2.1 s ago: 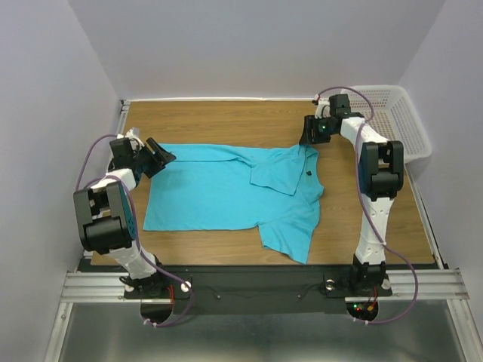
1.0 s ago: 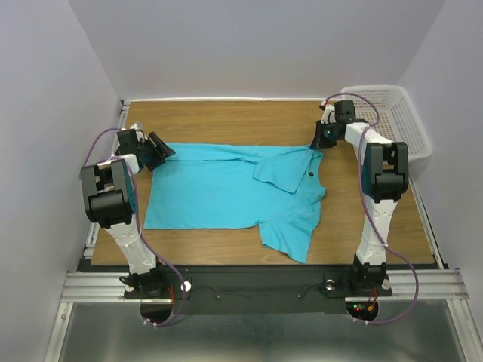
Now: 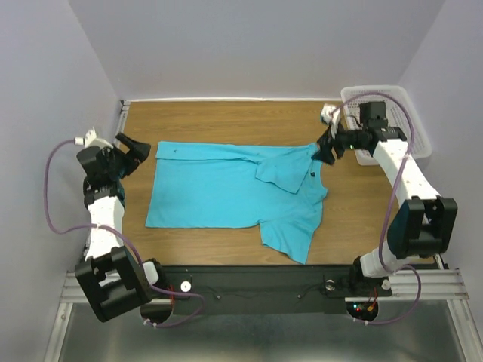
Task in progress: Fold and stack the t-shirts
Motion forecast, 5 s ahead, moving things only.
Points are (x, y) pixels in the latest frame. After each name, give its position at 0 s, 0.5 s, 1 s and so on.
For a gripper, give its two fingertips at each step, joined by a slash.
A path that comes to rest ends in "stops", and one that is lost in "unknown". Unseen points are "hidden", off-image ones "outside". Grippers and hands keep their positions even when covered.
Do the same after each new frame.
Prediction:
turquoise t-shirt: (243, 192) (243, 192) (243, 192) (243, 192) (243, 192) (243, 192) (243, 192) (242, 189) (242, 186) (241, 181) (241, 177)
left gripper: (150, 146)/(143, 160) (159, 183)/(148, 201) (156, 211)/(142, 230) (156, 204)/(155, 223) (157, 201)/(158, 219) (158, 200)/(160, 217) (158, 199)/(160, 216) (157, 193)/(158, 208) (155, 188)/(158, 203) (155, 181)/(158, 195) (154, 174)/(157, 187)
right gripper: (312, 157)/(331, 164) (311, 205)/(322, 218) (306, 225)/(313, 241) (305, 226)/(311, 241) (303, 243)/(308, 259) (299, 255)/(305, 265) (296, 257)/(302, 263) (297, 232)/(302, 237) (306, 209)/(310, 212) (314, 191)/(317, 194) (320, 183)/(323, 186)

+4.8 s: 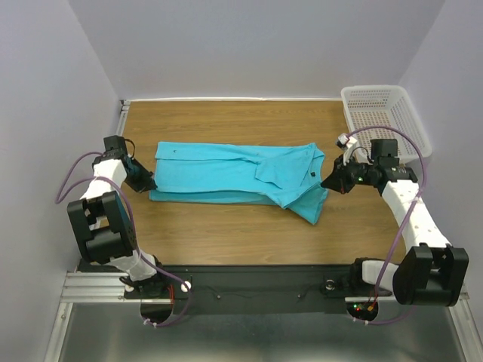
left gripper: (153, 175)/(156, 188) (154, 171)/(157, 184) (156, 166)/(158, 180) (157, 160)/(160, 176) (158, 159)/(161, 175) (158, 158)/(161, 174) (159, 158)/(162, 173) (167, 161)/(155, 173) (179, 168)/(169, 175) (178, 179)/(172, 182) (177, 183)/(172, 186)
right gripper: (320, 183)/(323, 186) (319, 183)/(322, 186) (319, 183)/(322, 186) (318, 182)/(321, 185) (318, 182)/(321, 185) (316, 182)/(319, 185) (315, 183)/(318, 186) (314, 186)/(317, 189) (314, 173)/(317, 176) (311, 161)/(314, 164) (307, 155)/(310, 158)

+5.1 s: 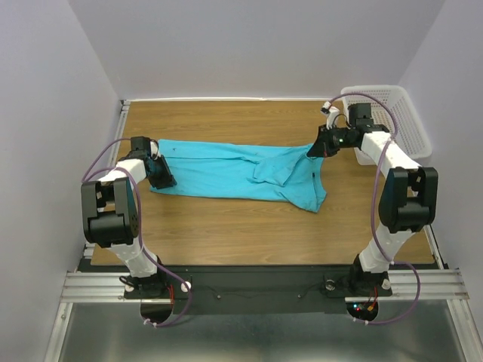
left gripper: (177, 183)/(172, 186) (177, 184)/(172, 187) (177, 184)/(172, 187) (177, 183)/(173, 186) (177, 183)/(173, 186) (177, 183)/(173, 186) (176, 177)/(171, 181) (172, 159)/(164, 164) (165, 156)/(156, 164) (166, 158)/(158, 167) (168, 161)/(159, 169)
right gripper: (306, 154)/(309, 157) (299, 149)/(302, 152) (295, 146)/(298, 149) (293, 147)/(296, 150) (294, 148)/(298, 150) (296, 149)/(304, 151) (292, 157)/(303, 158) (284, 177)/(294, 178) (280, 184)/(286, 185) (277, 174)/(282, 176) (273, 168)/(280, 169)

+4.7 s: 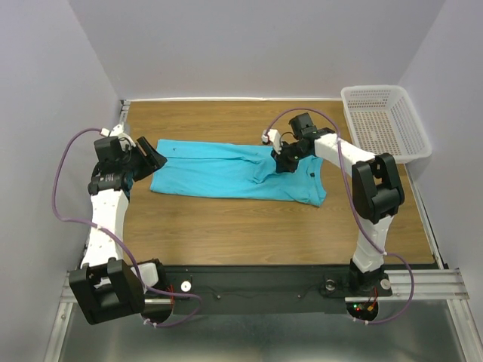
left gripper: (167, 160)/(158, 168) (168, 161)/(159, 169) (170, 162)/(160, 171) (172, 172)/(162, 180) (172, 191)/(162, 202) (163, 188)/(156, 201) (158, 187)/(155, 196) (154, 186)/(153, 194) stops
right gripper: (276, 171)/(281, 173) (272, 166)/(280, 168) (268, 160)/(278, 162) (289, 184)/(302, 187) (320, 195)/(331, 199) (316, 201)/(326, 204) (314, 204)/(319, 207) (318, 199)/(323, 201) (323, 194)/(327, 195) stops

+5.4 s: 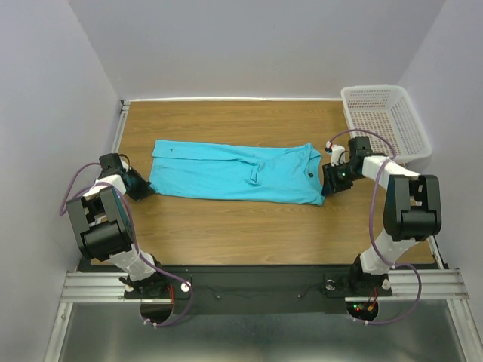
turquoise t-shirt: (237, 172) (237, 172) (239, 170) (239, 170) (239, 170) (239, 170) (239, 170) (239, 170) (232, 175) (229, 178) (228, 178)
left gripper: (151, 184)/(155, 192) (151, 184)/(155, 192) (152, 184)/(156, 192) (152, 184)/(157, 192) (157, 170)/(149, 179) (158, 152)/(151, 157) (160, 143)/(153, 146) (162, 147)/(157, 150) (148, 165)/(147, 172) (141, 172)/(141, 180) (137, 158)/(128, 168)
right gripper: (322, 194)/(330, 195) (323, 193)/(327, 195) (327, 185)/(331, 186) (330, 184)/(334, 185) (326, 171)/(335, 174) (317, 169)/(330, 171) (312, 168)/(326, 170) (311, 168)/(326, 170) (313, 167)/(327, 169) (305, 151)/(318, 152) (283, 148)/(296, 149)

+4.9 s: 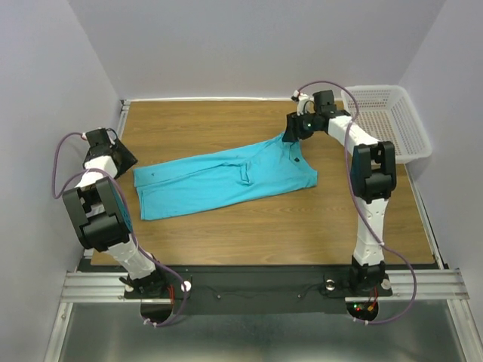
turquoise t-shirt: (228, 178) (228, 178) (228, 178) (228, 178) (231, 181) (249, 196) (257, 201) stops
left gripper: (137, 161)/(128, 170) (138, 144)/(134, 155) (143, 148)/(138, 159) (148, 152)/(143, 162) (154, 151)/(147, 162) (170, 148)/(157, 159) (228, 145)/(214, 151) (288, 147)/(276, 166) (301, 152)/(287, 173) (298, 156)/(285, 176) (288, 169)/(283, 176)
right gripper: (283, 140)/(294, 142) (287, 201)/(307, 199) (272, 200)/(294, 199) (260, 199)/(283, 199) (262, 200)/(269, 202) (286, 222)/(291, 226) (300, 195)/(316, 205) (327, 172)/(341, 183) (336, 167)/(349, 178) stops

